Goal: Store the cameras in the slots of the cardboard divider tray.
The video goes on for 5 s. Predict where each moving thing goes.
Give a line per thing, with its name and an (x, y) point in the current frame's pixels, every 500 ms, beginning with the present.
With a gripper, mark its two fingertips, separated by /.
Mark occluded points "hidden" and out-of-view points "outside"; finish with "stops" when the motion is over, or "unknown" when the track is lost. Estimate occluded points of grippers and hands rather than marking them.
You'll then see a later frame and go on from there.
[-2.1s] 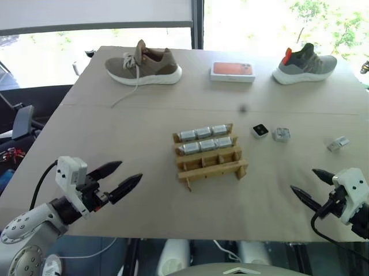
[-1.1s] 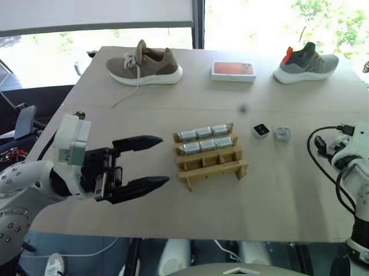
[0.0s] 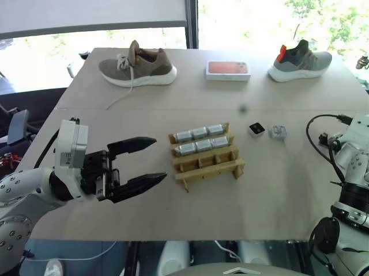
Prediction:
small silver camera: (335, 140) hidden (291, 117) (193, 148) (188, 162) (193, 164) stops
small silver camera with shiny face: (278, 133) (278, 133) (276, 132) hidden (278, 133) (278, 133) (278, 133) (278, 133) (278, 133) (277, 135) (262, 139)
left gripper: (157, 140)/(167, 174) (158, 143)/(169, 176) (144, 135)/(162, 167) (118, 175)/(126, 210) (110, 186)/(122, 221) (111, 183)/(123, 219) (122, 174)/(134, 210) (136, 161)/(145, 197) (137, 160)/(144, 195) (138, 155)/(147, 185) (157, 126)/(168, 132)
right gripper: (322, 136)/(344, 134) (331, 136)/(347, 133) (281, 117)/(291, 109) (189, 155)/(195, 140) (183, 168)/(182, 154) (188, 171)/(187, 158) (223, 151)/(230, 137) (267, 122)/(290, 116) (269, 132)/(289, 127) (269, 136)/(284, 129) (257, 146)/(264, 129)

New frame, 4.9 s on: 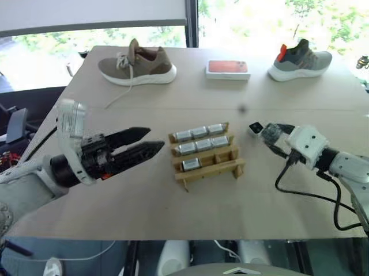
small silver camera with shiny face: (270, 133) (239, 141) (210, 143) (211, 137) (209, 149) (208, 154) (207, 155) stops
left gripper: (151, 129)/(165, 143) (181, 129)/(188, 134) (210, 133)/(213, 136) (211, 132)/(214, 135) (210, 145)/(213, 151) (208, 147)/(210, 155) (210, 143)/(212, 155) (211, 139)/(213, 154) (188, 139)/(193, 160) (152, 147)/(163, 176) (148, 145)/(160, 176)
right gripper: (264, 141)/(271, 124) (234, 150)/(238, 129) (205, 155)/(206, 128) (225, 157)/(239, 124) (262, 172)/(272, 138) (261, 171)/(269, 133) (264, 167)/(270, 130) (264, 164)/(269, 128) (260, 150)/(270, 122) (255, 136)/(269, 122) (255, 134)/(268, 123)

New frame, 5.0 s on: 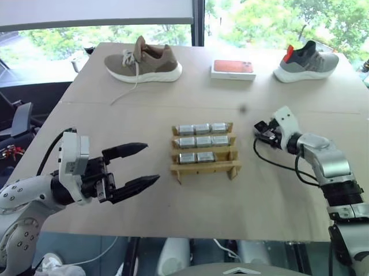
small silver camera with black face: (261, 129) (211, 125) (212, 128) (219, 134) (226, 140) (226, 146) (225, 150) (225, 150) (224, 150) (224, 151) (223, 153)
left gripper: (148, 145)/(160, 176) (188, 118)/(199, 124) (208, 123)/(214, 128) (219, 130)/(223, 135) (230, 136)/(232, 143) (230, 142)/(231, 151) (229, 145)/(231, 157) (228, 143)/(230, 161) (228, 142)/(230, 166) (220, 130)/(226, 154) (202, 102)/(216, 119)
right gripper: (255, 134)/(268, 123) (208, 136)/(208, 111) (226, 137)/(227, 109) (255, 140)/(258, 110) (283, 144)/(289, 111) (281, 150)/(288, 117) (278, 152)/(288, 120) (278, 152)/(287, 119) (277, 151)/(287, 119) (276, 150)/(286, 120) (273, 150)/(285, 121)

